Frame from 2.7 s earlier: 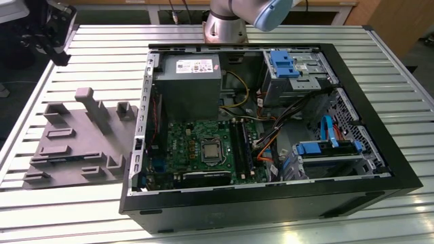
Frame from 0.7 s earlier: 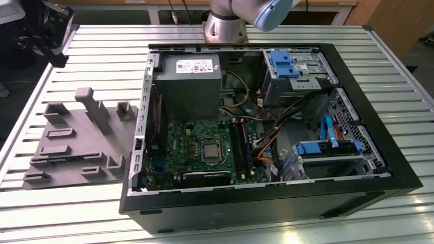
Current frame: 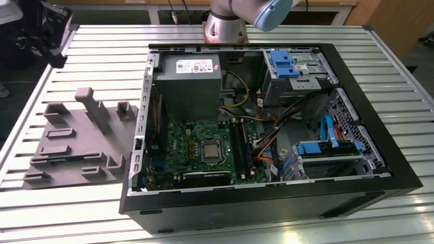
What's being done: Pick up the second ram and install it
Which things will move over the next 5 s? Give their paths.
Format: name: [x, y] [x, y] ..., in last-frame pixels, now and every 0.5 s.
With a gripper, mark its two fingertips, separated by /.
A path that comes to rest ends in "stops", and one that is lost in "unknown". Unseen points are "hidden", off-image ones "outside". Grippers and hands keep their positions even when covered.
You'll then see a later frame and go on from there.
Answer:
gripper: [60, 68]/[60, 68] [59, 69]/[59, 69] [58, 69]/[58, 69] [58, 70]/[57, 70] [57, 70]/[56, 70] [55, 71]/[55, 71] [54, 71]/[54, 71] [53, 72]/[53, 72] [52, 72]/[52, 72] stops

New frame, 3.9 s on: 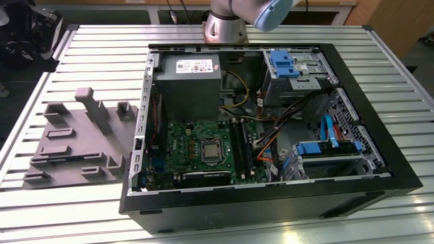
gripper: [52, 72]/[52, 72] [51, 72]/[51, 72] [50, 73]/[49, 73] [49, 73]/[48, 73] [48, 74]/[47, 74] [46, 74]/[46, 74] [45, 75]/[45, 75] [44, 76]/[44, 76] [43, 77]/[43, 77] stops

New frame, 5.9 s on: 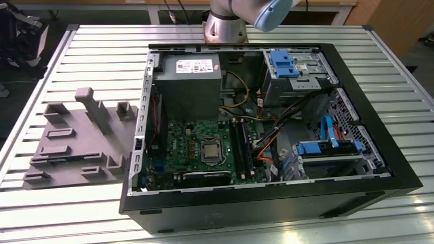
gripper: [40, 79]/[40, 79] [39, 79]/[39, 79] [39, 80]/[38, 80] [38, 80]/[38, 80] [37, 81]/[36, 81] [36, 81]/[35, 81] [34, 81]/[34, 81] [33, 82]/[33, 82] [32, 82]/[31, 82] stops

